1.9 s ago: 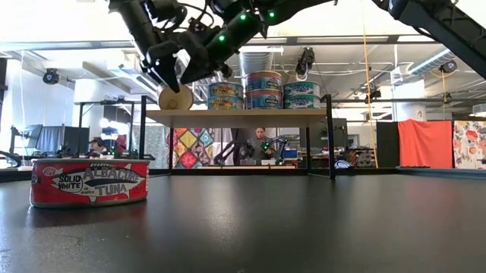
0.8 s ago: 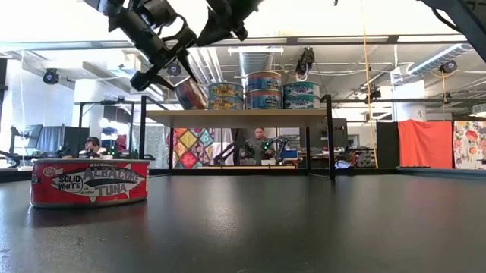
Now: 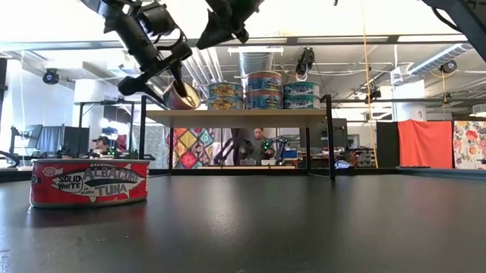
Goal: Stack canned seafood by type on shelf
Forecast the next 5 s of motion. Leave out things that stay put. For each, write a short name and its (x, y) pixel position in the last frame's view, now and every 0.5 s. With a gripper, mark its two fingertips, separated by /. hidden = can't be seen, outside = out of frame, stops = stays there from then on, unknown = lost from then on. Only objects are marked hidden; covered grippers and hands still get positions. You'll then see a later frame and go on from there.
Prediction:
blue and pink salmon can: (182, 98) (183, 98) (184, 98) (183, 96) (179, 92) (177, 85) (179, 88) (181, 94) (180, 97) (180, 99) (183, 100)
left gripper: (166, 105)/(186, 96) (167, 104)/(186, 95) (169, 104)/(186, 93) (170, 102)/(185, 89) (168, 97)/(182, 81) (174, 92)/(180, 71) (181, 96)/(183, 74) (175, 95)/(181, 74) (161, 84)/(175, 66) (161, 76)/(177, 64) (176, 83)/(184, 78)
right gripper: (197, 49)/(200, 46) (197, 50)/(200, 48) (197, 52)/(200, 50) (197, 53)/(200, 51) (197, 54)/(200, 51) (197, 54)/(200, 52) (197, 54)/(200, 52) (198, 49)/(201, 47) (199, 42)/(202, 40) (204, 33)/(207, 31) outside

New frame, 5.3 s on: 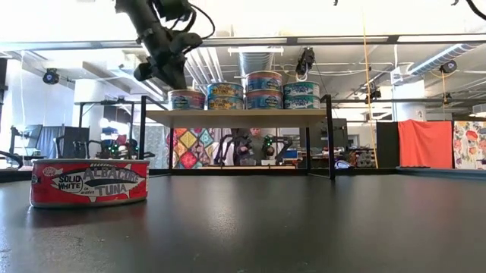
red albacore tuna can: (90, 183) (90, 183) (90, 183) (90, 183) (90, 183) (90, 183) (90, 183) (90, 183) (90, 183) (90, 183) (109, 182)
left gripper: (182, 93)/(187, 90) (182, 96)/(186, 94) (181, 100)/(186, 98) (182, 102)/(186, 100) (187, 97)/(190, 95) (168, 65)/(169, 54) outside outside outside outside outside

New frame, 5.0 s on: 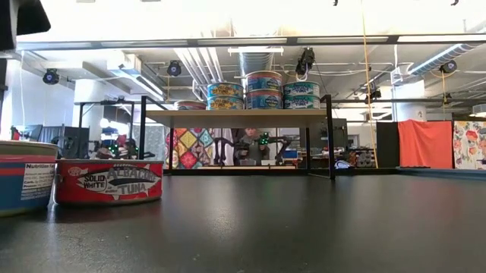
blue and pink salmon can: (4, 179) (5, 179) (48, 180) (205, 186) (202, 186) (162, 186) (138, 186) (123, 186) (84, 187) (76, 189) (77, 188)
red albacore tuna can: (109, 182) (110, 182) (115, 182) (118, 181) (118, 181) hidden hidden hidden hidden hidden hidden
left gripper: outside outside outside (4, 146)/(19, 140) (4, 182)/(23, 174) outside outside outside outside outside (30, 245)/(56, 193)
right gripper: outside outside outside outside (378, 140)/(353, 130) (331, 119)/(326, 100) (320, 125)/(303, 106) (305, 163)/(264, 148) (202, 184)/(190, 164) (180, 211)/(179, 178) (187, 218)/(182, 181)

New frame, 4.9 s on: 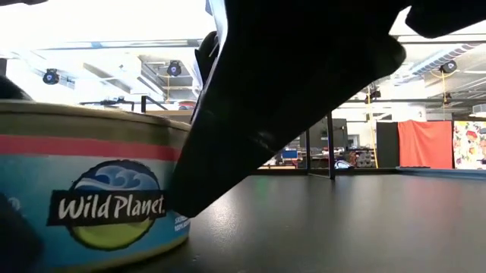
blue and pink salmon can: (77, 187) (76, 190) (76, 190) (53, 179) (51, 181) (65, 180) (82, 177) (101, 121) (120, 66) (139, 11) (154, 36)
left gripper: (38, 252)/(65, 197) (0, 220)/(23, 178) outside (0, 243)/(61, 190) (21, 246)/(73, 199) (58, 241)/(93, 196) (97, 234)/(114, 190) (108, 165)/(124, 130) (119, 97)/(134, 71) (131, 29)/(144, 11) (150, 45)/(155, 43)
right gripper: (181, 212)/(179, 178) (211, 240)/(191, 192) (164, 237)/(168, 191) (116, 223)/(145, 187) (117, 229)/(144, 189) (135, 240)/(154, 193) (153, 252)/(167, 197) outside outside outside outside

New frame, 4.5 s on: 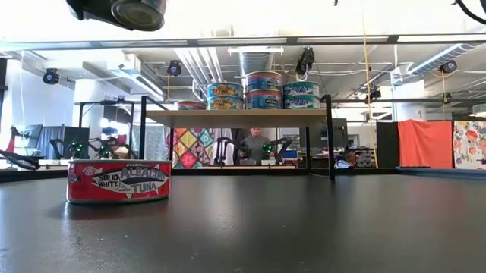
blue and pink salmon can: (139, 11) (154, 36) (170, 62) (182, 83) (191, 90) (191, 92) (191, 92) (187, 93) stops
left gripper: (131, 29)/(144, 11) (150, 45)/(155, 43) (169, 61)/(165, 75) (181, 84)/(169, 89) (186, 93)/(175, 99) (191, 94)/(176, 102) (189, 93)/(174, 101) (183, 93)/(171, 100) (176, 95)/(171, 97) (169, 98)/(170, 95) (164, 94)/(168, 86)
right gripper: outside outside (199, 58)/(185, 49) (200, 47)/(188, 41) (194, 71)/(181, 67) (185, 81)/(187, 77) (185, 83)/(187, 78) (187, 83)/(188, 78) (197, 86)/(196, 82) (207, 89)/(204, 86) (212, 85)/(207, 81)

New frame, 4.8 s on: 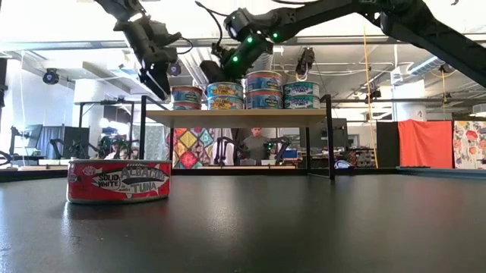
left gripper: (165, 99)/(170, 93) (164, 85)/(166, 76) (163, 72)/(162, 58) (163, 58)/(158, 41) (96, 50)/(107, 38) (41, 51)/(56, 45) (12, 120)/(24, 115) (27, 133)/(55, 150) (8, 216)/(59, 196) (23, 206)/(43, 194) (56, 203)/(66, 190)
right gripper: (213, 91)/(208, 88) (211, 76)/(206, 72) (209, 60)/(204, 56) (207, 45)/(201, 39) (216, 25)/(207, 16) (239, 52)/(229, 43) (257, 57)/(245, 36) (234, 41)/(228, 36) (229, 77)/(220, 55) (208, 174)/(203, 170) (182, 178)/(191, 173)

